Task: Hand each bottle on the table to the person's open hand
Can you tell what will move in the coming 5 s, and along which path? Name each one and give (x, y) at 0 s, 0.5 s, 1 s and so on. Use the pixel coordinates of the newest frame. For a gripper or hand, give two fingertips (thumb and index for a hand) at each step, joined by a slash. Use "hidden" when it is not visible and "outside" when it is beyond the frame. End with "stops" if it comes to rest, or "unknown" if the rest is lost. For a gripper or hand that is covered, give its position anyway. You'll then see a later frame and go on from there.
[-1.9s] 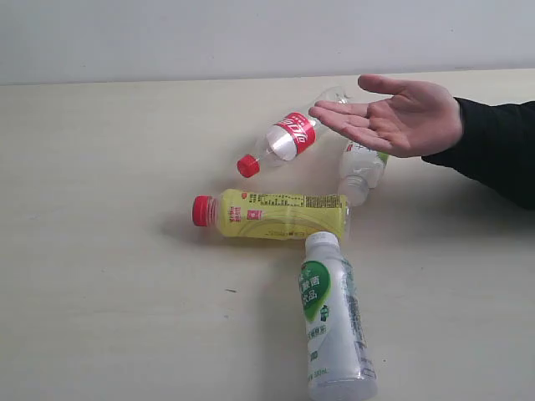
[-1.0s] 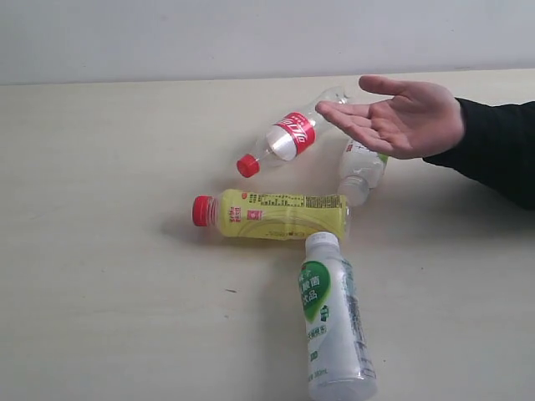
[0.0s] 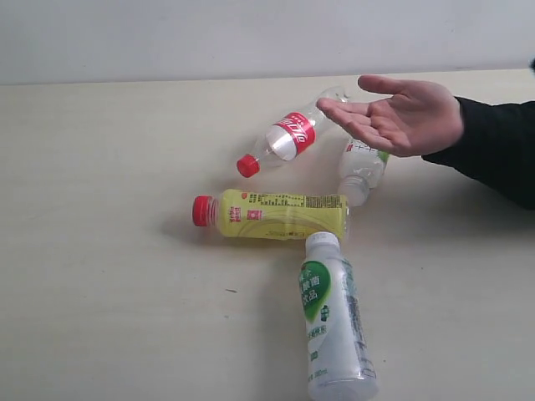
white bottle with green label: (335, 320) (335, 320) (335, 320) (335, 320) (335, 320) (335, 320) (335, 320) (335, 320) (335, 320) (357, 322) (379, 328)
right gripper: outside outside outside outside outside outside (449, 232)/(482, 224) (349, 243)/(404, 235) (318, 288)/(382, 277) (319, 324)/(381, 308) (338, 336)/(400, 314)

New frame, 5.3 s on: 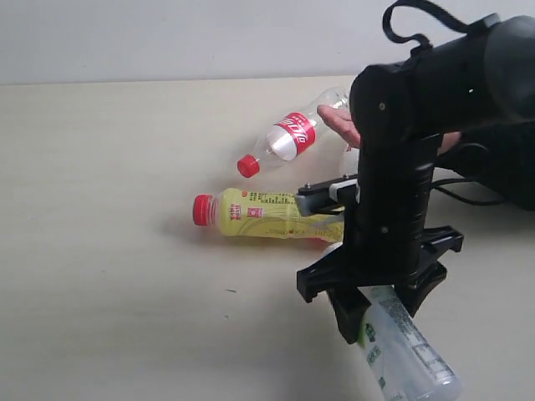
white bottle with green label: (393, 331) (438, 246) (476, 155) (443, 114) (417, 115) (412, 129) (405, 132) (429, 106) (474, 68) hidden hidden
right gripper: (349, 343)/(411, 317) (389, 255)/(456, 227) (437, 167)/(505, 141) (407, 119)/(471, 100) (382, 117)/(442, 101) (375, 131)/(434, 114) (371, 134)/(430, 120) (380, 112)/(443, 95) outside outside outside
person's hand: (359, 89)/(318, 109) (359, 91)/(318, 110) (359, 95)/(323, 112) (364, 98)/(330, 112) (368, 100)/(336, 111) (372, 100)/(342, 111) (380, 100)/(339, 111) (403, 76)/(389, 83) (418, 35)/(464, 40) outside outside

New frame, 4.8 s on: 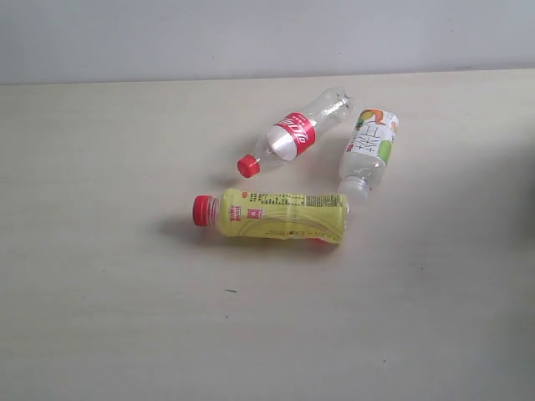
left gripper: outside outside outside outside outside outside outside outside (88, 186)/(132, 151) (203, 231)/(245, 187) (245, 227)/(270, 195)
person's hand: outside outside (377, 39)/(335, 60) (377, 40)/(336, 62) (376, 44)/(337, 64) (374, 54)/(333, 71) (375, 50)/(332, 74) (374, 52)/(333, 73) stops

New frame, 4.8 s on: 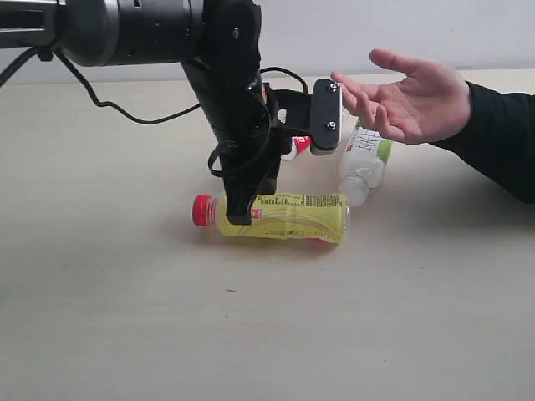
yellow bottle with red cap: (273, 216) (273, 216) (273, 216) (273, 218) (269, 223) (247, 209) (318, 122) (411, 90) (435, 70) (455, 62) (469, 72)
left gripper: (239, 223)/(266, 191) (253, 232)/(275, 201) (262, 245)/(279, 212) (266, 260)/(280, 222) (267, 266)/(277, 227) (272, 242)/(251, 213) (364, 110)/(298, 101) (442, 62)/(377, 78) (466, 44)/(397, 60) (490, 36)/(414, 50) (503, 42)/(426, 60)
person's hand: (372, 55)/(333, 74) (373, 55)/(333, 73) (372, 55)/(334, 72) (371, 55)/(335, 71) (372, 52)/(337, 65) (373, 49)/(339, 60) (376, 64)/(342, 79) (374, 69)/(335, 86) (373, 70)/(334, 88) stops

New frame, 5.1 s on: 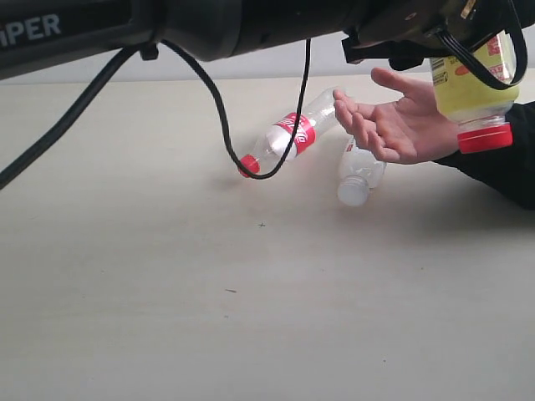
yellow bottle with red cap: (469, 72) (469, 74) (447, 55) (430, 105) (422, 138) (412, 145) (414, 145) (414, 145) (408, 145) (418, 127) (481, 56)
left gripper: (503, 42)/(426, 60) (503, 43)/(426, 62) (460, 25)/(395, 60) (451, 74)/(388, 113) (447, 109)/(383, 147) (440, 119)/(376, 164) (443, 113)/(375, 160) (446, 109)/(371, 158) (439, 100)/(357, 151) (417, 50)/(342, 99) (393, 41)/(370, 51)
person's hand: (373, 73)/(335, 92) (373, 74)/(334, 92) (374, 76)/(335, 94) (374, 79)/(336, 98) (378, 90)/(338, 105) (378, 99)/(334, 117) (382, 100)/(331, 126) (385, 102)/(329, 133) (385, 102)/(328, 133) (391, 88)/(345, 114) (417, 18)/(437, 20)

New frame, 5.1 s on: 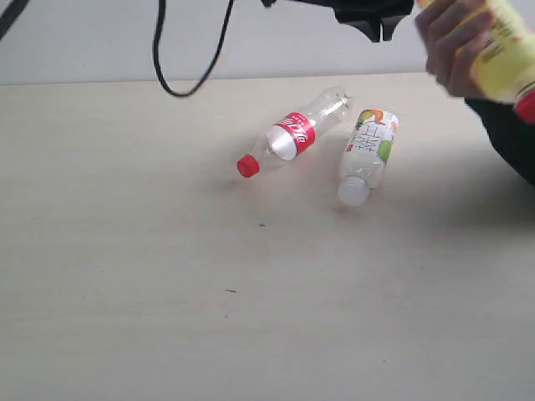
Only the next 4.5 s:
left gripper: (388, 39)/(375, 41) (360, 154)/(369, 128) (335, 245)/(360, 202) (319, 243)/(335, 229) (211, 206)/(251, 183) (87, 291)/(166, 165) outside outside outside (237, 69)/(266, 58)
person's hand: (422, 4)/(456, 2) outside outside outside outside outside outside outside (374, 51)/(332, 64) (373, 53)/(332, 67)

